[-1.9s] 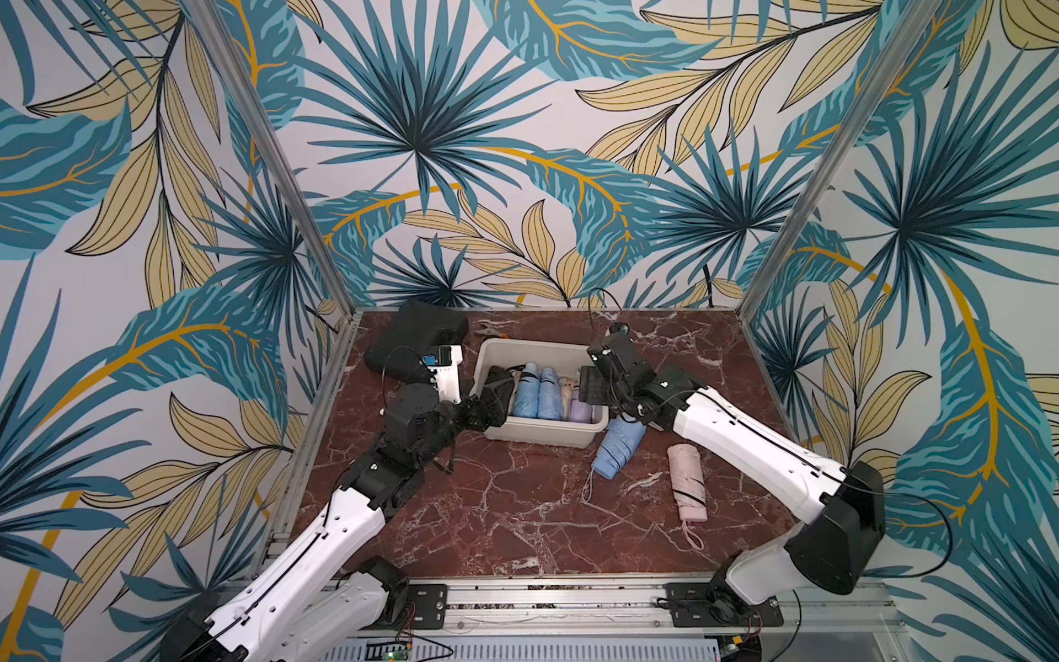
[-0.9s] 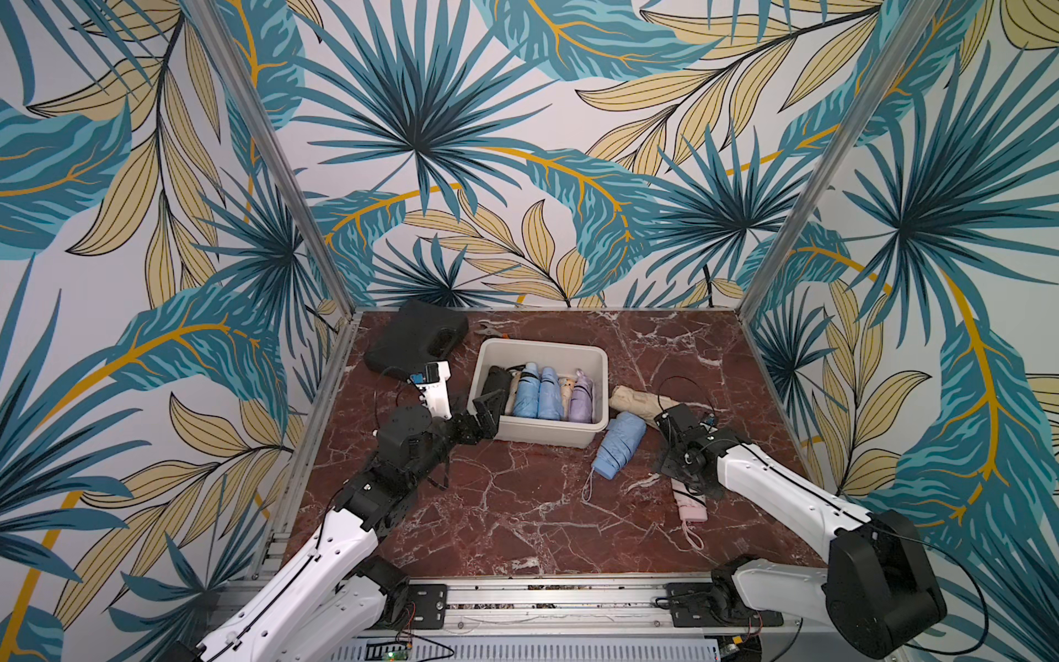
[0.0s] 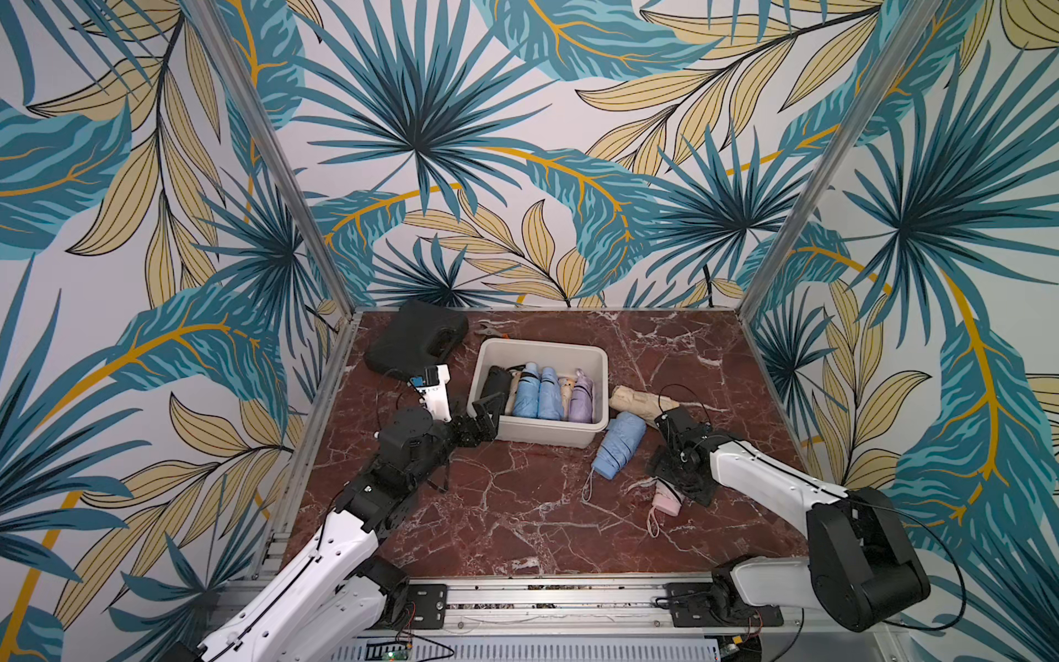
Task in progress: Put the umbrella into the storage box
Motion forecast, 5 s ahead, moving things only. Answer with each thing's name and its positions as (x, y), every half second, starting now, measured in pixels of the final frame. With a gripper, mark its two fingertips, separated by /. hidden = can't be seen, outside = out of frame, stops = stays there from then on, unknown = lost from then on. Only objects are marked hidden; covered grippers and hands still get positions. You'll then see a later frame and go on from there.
pink folded umbrella: (675, 478) (673, 473) (680, 434) (645, 403) (589, 402) (554, 415) (534, 422) (536, 425) (533, 424) (530, 421) (524, 390)
left gripper: (491, 397)/(503, 410) (491, 397)/(503, 410) (494, 393)/(505, 406) (503, 384)/(514, 397) (516, 380)/(527, 394) (508, 388)/(520, 402) (495, 401)/(511, 417) (492, 399)/(511, 418) (495, 404)/(514, 423) (502, 405)/(516, 422) (501, 387)/(513, 402)
right gripper: (657, 473)/(690, 490) (659, 470)/(685, 483) (668, 431)/(681, 448) (639, 400)/(638, 420) (588, 396)/(580, 415) (556, 409)/(551, 429) (539, 415)/(538, 437) (542, 415)/(540, 438) (541, 414)/(541, 440) (540, 410)/(540, 442) (545, 392)/(553, 428)

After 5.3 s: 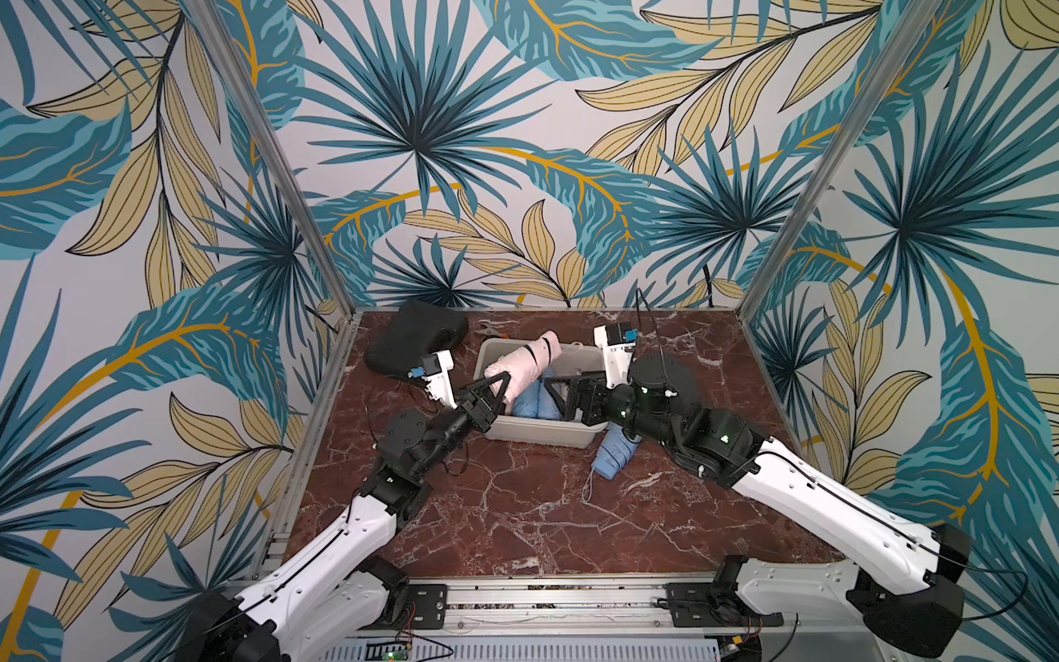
pink folded umbrella: (520, 367) (528, 359) (531, 361) (534, 360) (554, 368) (574, 386) (573, 393) stops
left gripper: (500, 374)/(511, 387) (508, 369)/(521, 379) (511, 374)/(523, 384) (501, 370)/(524, 391) (493, 382)/(521, 404) (492, 397)/(509, 408) (493, 395)/(507, 406) (496, 388)/(509, 400) (498, 378)/(509, 392) (486, 386)/(498, 400) (477, 393)/(488, 408)
right gripper: (549, 379)/(563, 417) (543, 344)/(563, 379) (533, 344)/(548, 371) (535, 347)/(548, 367) (549, 358)/(566, 373) (562, 379)/(587, 386) (559, 385)/(588, 393) (562, 382)/(585, 396) (591, 372)/(591, 403) (613, 401)/(612, 431) (620, 422)/(626, 449)

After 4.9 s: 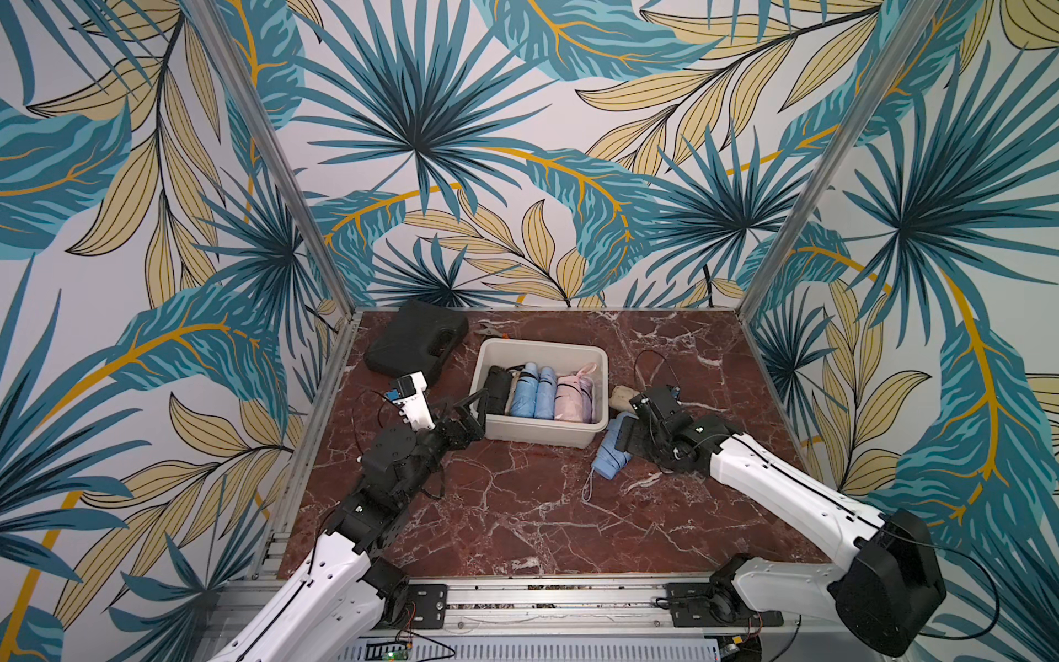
blue folded umbrella: (619, 445) (619, 445) (619, 445) (620, 447) (634, 451) (655, 438) (626, 400) (565, 386) (542, 381) (533, 379) (532, 383)
left gripper: (477, 392)/(488, 407) (477, 395)/(488, 410) (478, 396)/(490, 410) (481, 396)/(491, 410) (483, 396)/(493, 409) (485, 386)/(501, 401) (488, 390)/(520, 404) (510, 383)/(544, 408) (514, 382)/(545, 405) (512, 384)/(537, 399) (514, 388)/(534, 400)
right gripper: (624, 422)/(622, 450) (610, 424)/(638, 447) (611, 424)/(640, 444) (613, 428)/(638, 444) (629, 433)/(651, 448) (654, 412)/(667, 432) (627, 373)/(642, 393) (571, 358)/(588, 379) (549, 354)/(565, 375) (539, 354)/(555, 374) (545, 355)/(561, 386)

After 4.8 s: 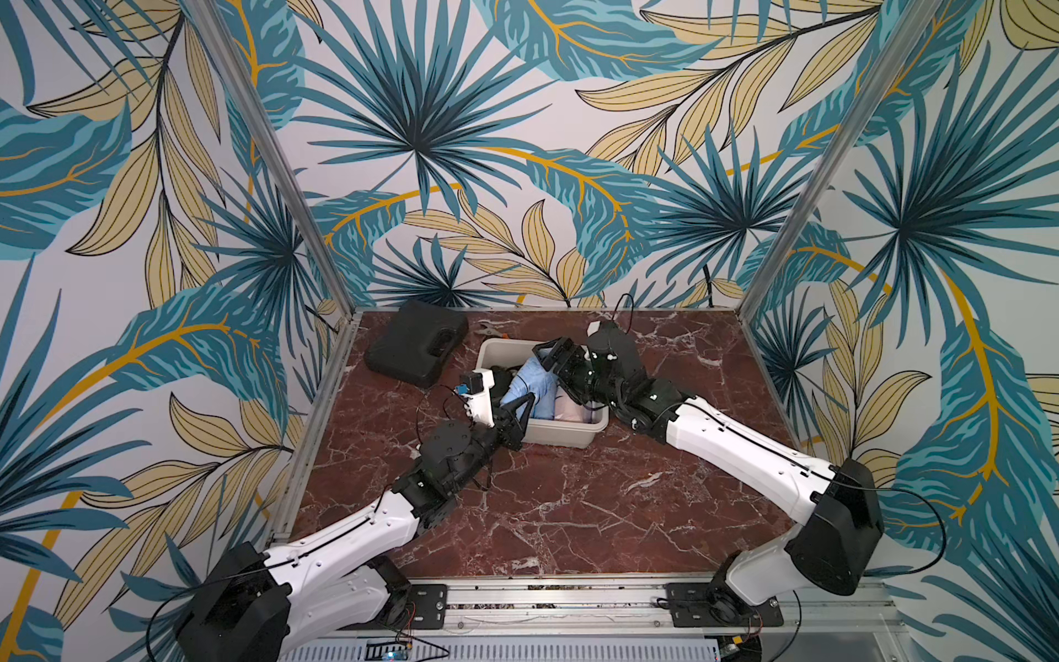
blue folded umbrella: (531, 379) (534, 391) (541, 410) (546, 424) (545, 425) (543, 427) (550, 420) (545, 410) (521, 396) (498, 382) (497, 383)
left gripper: (513, 386)/(534, 397) (517, 393)/(534, 407) (527, 406)/(539, 421) (534, 420)/(543, 436) (530, 423)/(541, 440) (521, 425)/(537, 452) (495, 421)/(513, 434) (471, 417)/(488, 421) (454, 414)/(467, 423) (437, 410)/(447, 425) (443, 406)/(452, 422)
right gripper: (536, 349)/(558, 379) (562, 368)/(567, 399) (575, 390)/(575, 427) (558, 407)/(565, 451) (547, 411)/(552, 448) (547, 415)/(550, 443) (552, 411)/(551, 437) (543, 402)/(546, 425) (516, 387)/(530, 404) (488, 371)/(513, 382) (528, 363)/(543, 382)

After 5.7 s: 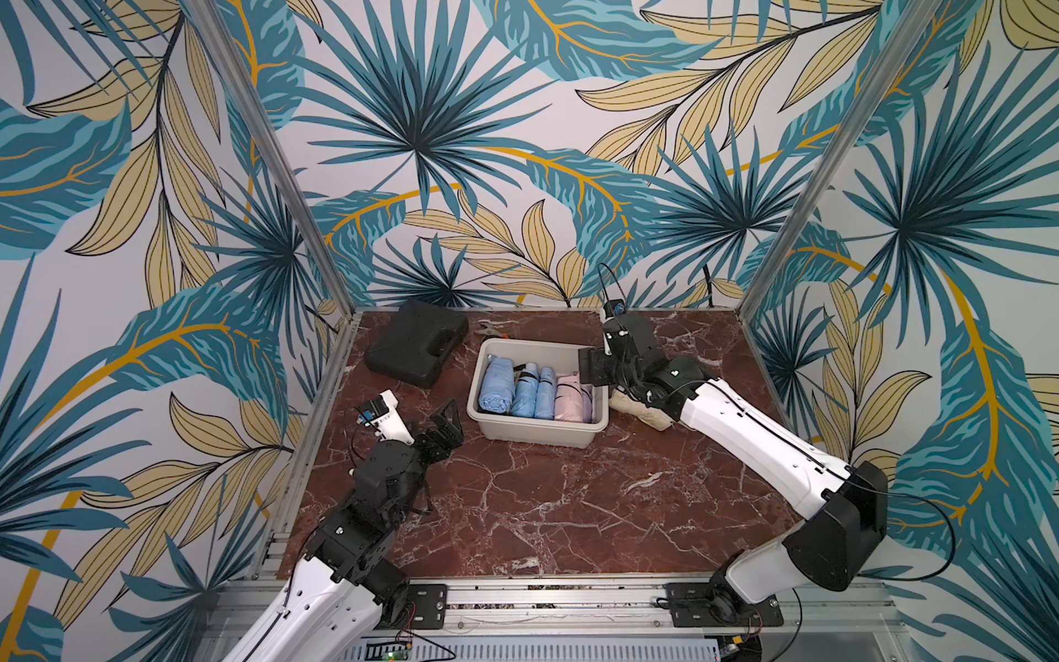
beige folded umbrella: (642, 404) (643, 405) (643, 405) (649, 415) (655, 427) (654, 425) (652, 425) (659, 415) (612, 375) (556, 359) (532, 386)
right gripper: (581, 353)/(582, 382) (600, 359)/(612, 385) (615, 364)/(638, 385) (624, 378)/(653, 401) (630, 394)/(664, 422) (642, 402)/(675, 435) (639, 410)/(668, 437) (647, 407)/(672, 425) (601, 365)/(623, 382) (546, 349)/(568, 362) (521, 370)/(548, 384)

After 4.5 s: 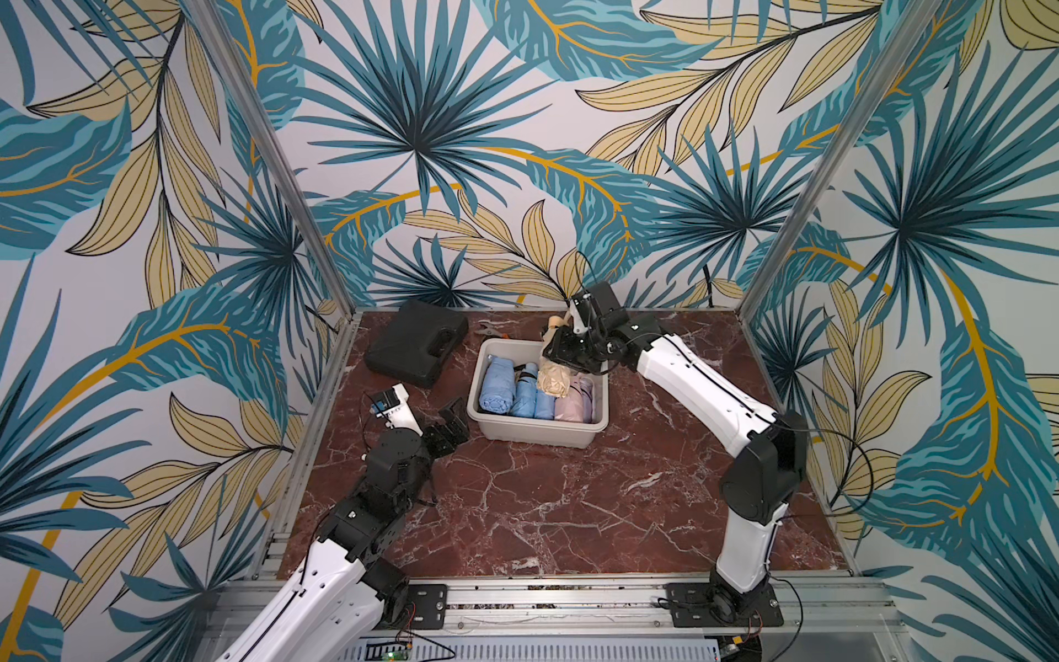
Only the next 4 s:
beige folded umbrella: (556, 359) (532, 386) stops
left gripper: (457, 397)/(467, 414) (458, 397)/(468, 414) (449, 393)/(460, 409) (431, 386)/(445, 403) (418, 384)/(432, 401) (423, 396)/(432, 413) stops
right gripper: (546, 349)/(568, 362) (521, 370)/(548, 384) (537, 350)/(554, 369) (594, 353)/(598, 373) (655, 385)/(657, 407) (654, 382)/(657, 404) (650, 399)/(652, 420) (651, 397)/(654, 418) (664, 399)/(665, 420)

